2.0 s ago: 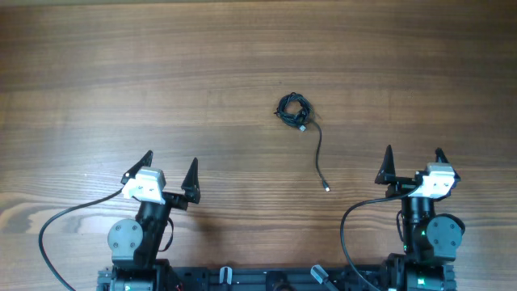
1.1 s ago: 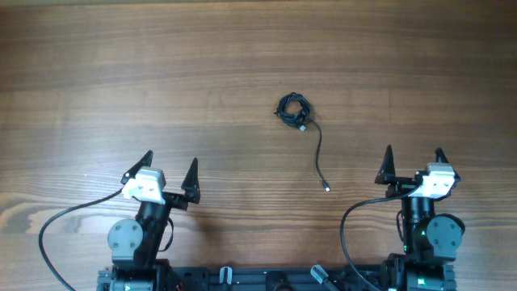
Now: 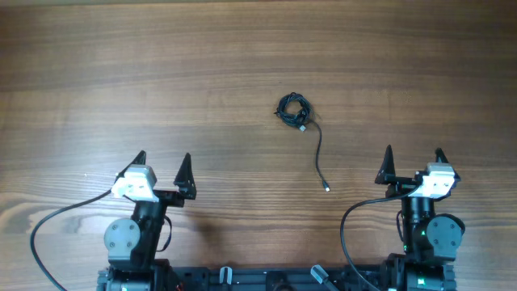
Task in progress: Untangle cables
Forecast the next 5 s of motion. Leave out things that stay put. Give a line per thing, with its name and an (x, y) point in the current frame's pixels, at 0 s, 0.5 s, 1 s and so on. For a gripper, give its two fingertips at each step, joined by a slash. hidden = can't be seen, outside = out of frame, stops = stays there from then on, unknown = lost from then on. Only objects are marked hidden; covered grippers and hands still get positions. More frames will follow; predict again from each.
black coiled cable bundle: (296, 116) (296, 116) (296, 116) (296, 116) (296, 116) (291, 119) (268, 136) (260, 140) (255, 147) (250, 153) (247, 158)
robot's left gripper: (145, 151)/(187, 154) (141, 132)/(183, 130) (166, 100)/(209, 101) (228, 91)/(269, 94) (263, 92)/(295, 96) (275, 107)/(285, 109) (249, 128)/(250, 128) (244, 128)/(249, 132) (228, 117)/(264, 135) (213, 124)/(252, 115) (213, 146)/(241, 130)

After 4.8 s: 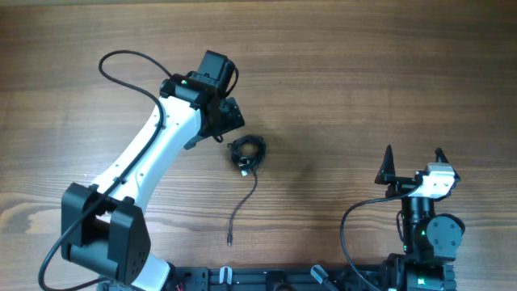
black coiled cable bundle: (247, 158) (247, 158) (247, 158) (247, 159) (248, 159) (254, 164) (254, 164) (254, 162) (254, 156) (249, 137) (250, 122)
robot's left gripper: (199, 137)/(233, 123) (231, 160)/(252, 148) (227, 158)/(245, 150) (234, 156)/(235, 155) (237, 160)/(238, 159) (227, 171)/(250, 154) (226, 157)/(244, 153) (232, 157)/(244, 156) (240, 154)/(241, 154) (235, 133)/(236, 132) (222, 115)/(223, 115)
robot's right gripper: (389, 147)/(436, 149) (389, 147)/(436, 149) (389, 147)/(436, 149) (390, 147)/(436, 149) (389, 147)/(436, 149) (393, 143)/(423, 152) (370, 148)/(377, 163) (341, 164)/(355, 175) (328, 162)/(343, 166) (336, 139)/(352, 140) (290, 144)/(300, 145)

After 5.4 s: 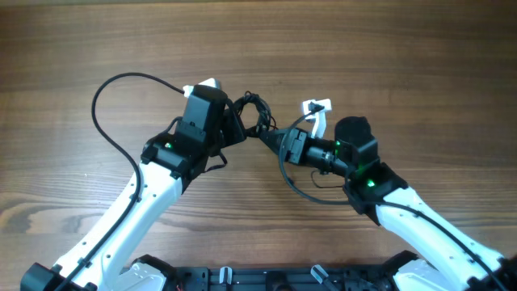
black coiled cable bundle: (253, 117) (265, 122) (275, 128) (271, 127) (260, 122) (249, 117) (257, 120) (269, 126) (268, 125) (248, 116) (277, 152)
robot's left gripper: (237, 121)/(238, 121) (247, 122)/(248, 122) (266, 132)/(266, 132) (247, 115)/(247, 115) (243, 120)/(243, 120) (231, 114)/(232, 114) (242, 119)/(242, 119) (255, 126)/(255, 126) (271, 138)/(272, 138) (239, 121)/(239, 121) (265, 153)/(265, 153)
robot's right gripper: (262, 135)/(270, 137) (263, 129)/(264, 129) (275, 123)/(276, 123) (295, 109)/(311, 108) (279, 128)/(295, 121) (258, 136)/(266, 139) (265, 122)/(270, 125) (269, 122)/(270, 122) (269, 120)/(270, 121) (283, 124)/(300, 117) (284, 150)/(294, 126)

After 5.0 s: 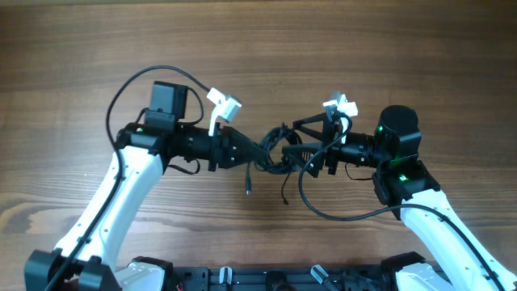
black coiled cable bundle: (277, 152) (290, 150) (297, 137) (300, 134) (301, 136) (302, 138) (304, 141) (305, 142) (312, 137) (325, 132) (339, 128)
robot's left gripper: (265, 153)/(265, 153) (270, 150)/(274, 153) (284, 149)/(295, 142) (285, 131)/(294, 122) (266, 107)/(275, 97) (279, 123)/(286, 115) (287, 142)/(294, 135) (293, 147)/(297, 144) (296, 158)/(296, 158) (258, 169)/(258, 169) (274, 130)/(291, 114)
robot's right gripper: (284, 150)/(294, 126) (289, 141)/(290, 140) (308, 120)/(309, 121) (308, 121)/(309, 122) (308, 125)/(309, 125) (310, 125)/(311, 125) (306, 128)/(308, 128) (307, 129)/(308, 129) (310, 123)/(312, 123) (350, 102)/(351, 102) (347, 111)/(349, 111)

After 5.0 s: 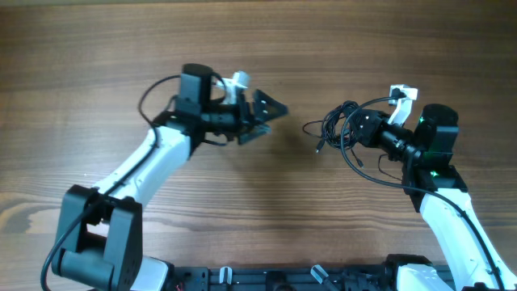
black coiled cable bundle: (339, 128) (336, 130) (330, 132) (320, 135) (319, 129) (322, 126) (327, 127) (323, 131) (316, 136) (312, 137) (311, 136)
robot's left gripper: (274, 130)/(291, 114) (311, 148)/(325, 126) (317, 124)/(317, 124) (290, 85)/(290, 85) (314, 67)/(314, 67) (262, 115)/(263, 114) (273, 144)/(291, 115) (301, 154)/(312, 131) (294, 134)/(294, 134) (264, 123)/(277, 102) (303, 156)/(310, 145)
robot's right gripper: (347, 111)/(349, 111) (341, 115)/(342, 115) (336, 120)/(338, 120) (333, 120)/(334, 120) (325, 125)/(327, 125) (334, 117)/(335, 117) (334, 117)/(340, 116) (326, 124)/(331, 123) (324, 127)/(326, 126) (322, 125)/(324, 124) (313, 128)/(314, 127)

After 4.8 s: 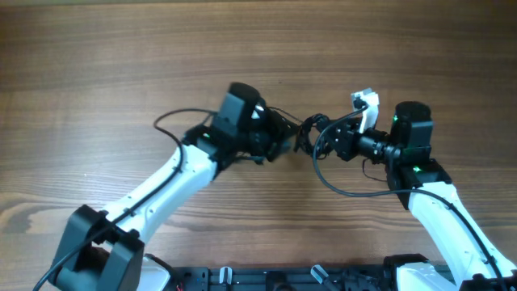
black coiled cable bundle: (312, 135) (310, 139) (308, 139) (306, 129) (309, 125) (313, 121) (311, 118) (297, 115) (287, 112) (284, 116) (285, 124)
robot's left gripper: (293, 144)/(302, 131) (304, 155)/(305, 155) (280, 123)/(280, 122) (269, 157)/(280, 150) (256, 135)/(278, 116) (297, 144)/(307, 113) (314, 135)/(315, 131) (280, 107)/(280, 107) (274, 110)/(274, 110) (275, 117)/(275, 117) (280, 122)/(280, 122)
robot's right gripper: (318, 125)/(320, 125) (313, 129)/(314, 128) (318, 131)/(320, 130) (315, 118)/(316, 117) (325, 112)/(326, 113) (331, 107)/(332, 109) (324, 112)/(325, 114) (314, 124)/(338, 130) (317, 123)/(329, 112) (301, 129)/(313, 115) (302, 132)/(305, 129)

